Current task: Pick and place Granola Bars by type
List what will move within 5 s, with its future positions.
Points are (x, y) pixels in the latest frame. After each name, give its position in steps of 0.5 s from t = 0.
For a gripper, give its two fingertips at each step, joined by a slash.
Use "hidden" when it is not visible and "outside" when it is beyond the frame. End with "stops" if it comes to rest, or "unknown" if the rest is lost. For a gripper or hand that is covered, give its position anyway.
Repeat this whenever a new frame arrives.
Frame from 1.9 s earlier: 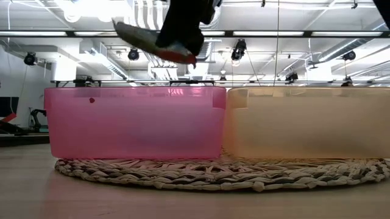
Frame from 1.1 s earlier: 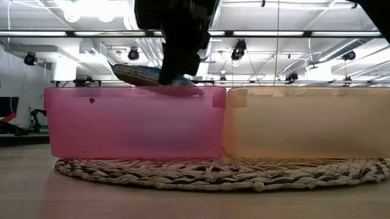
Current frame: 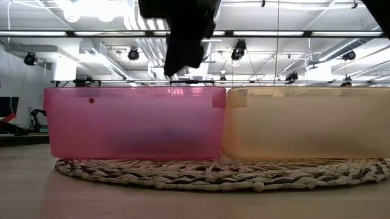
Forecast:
robot's left gripper: outside outside outside (108, 16)/(108, 16) (125, 40)/(126, 40) (128, 69)/(136, 65) (136, 104)/(147, 103) (142, 124)/(154, 123) (143, 127)/(154, 127) (137, 134)/(147, 134) (142, 136)/(153, 135)
robot's right gripper: (168, 70)/(168, 72) outside outside outside outside outside outside outside outside stops

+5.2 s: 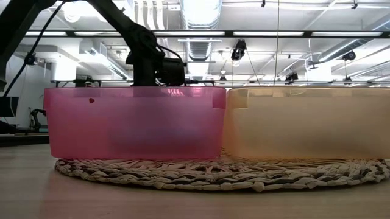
robot's left gripper: (140, 140)/(151, 139) (140, 141)/(148, 141) (142, 141)/(146, 141) (143, 141)/(146, 141) (151, 124)/(153, 124) (178, 85)/(180, 84) (197, 81)/(199, 80) (207, 85)/(209, 83) (200, 89)/(203, 88) (199, 100)/(201, 98) (195, 110)/(198, 108)

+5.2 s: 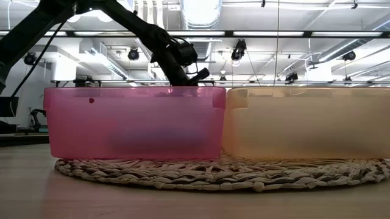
robot's left gripper: (196, 109)/(198, 107) (196, 109)/(199, 107) (195, 110)/(201, 106) (195, 109)/(201, 105) (199, 98)/(199, 98) (199, 38)/(199, 38) outside outside outside outside outside

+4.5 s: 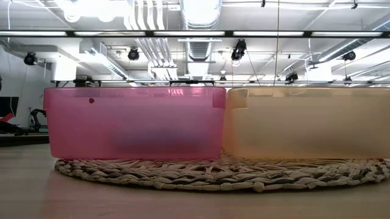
robot's right gripper: outside outside outside outside outside outside outside outside outside outside (284, 5)/(282, 9)

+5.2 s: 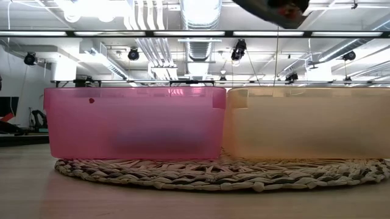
white and red wrapped granola bar: (269, 9) (257, 4) hidden hidden hidden hidden hidden (166, 80) (165, 82) hidden hidden
robot's right gripper: (268, 10)/(266, 14) outside/(245, 3) outside outside outside (187, 4)/(188, 7) (179, 56)/(180, 58) (171, 82)/(172, 84) (171, 83)/(174, 87) (170, 81)/(175, 89) (173, 83)/(174, 86)

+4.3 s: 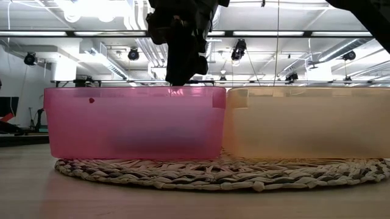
robot's left gripper: outside outside outside outside outside outside outside outside (129, 1)/outside outside outside
robot's right gripper: (170, 81)/(175, 89) (171, 82)/(175, 88) (173, 82)/(173, 82) (178, 26)/(178, 26) outside outside outside outside outside stops

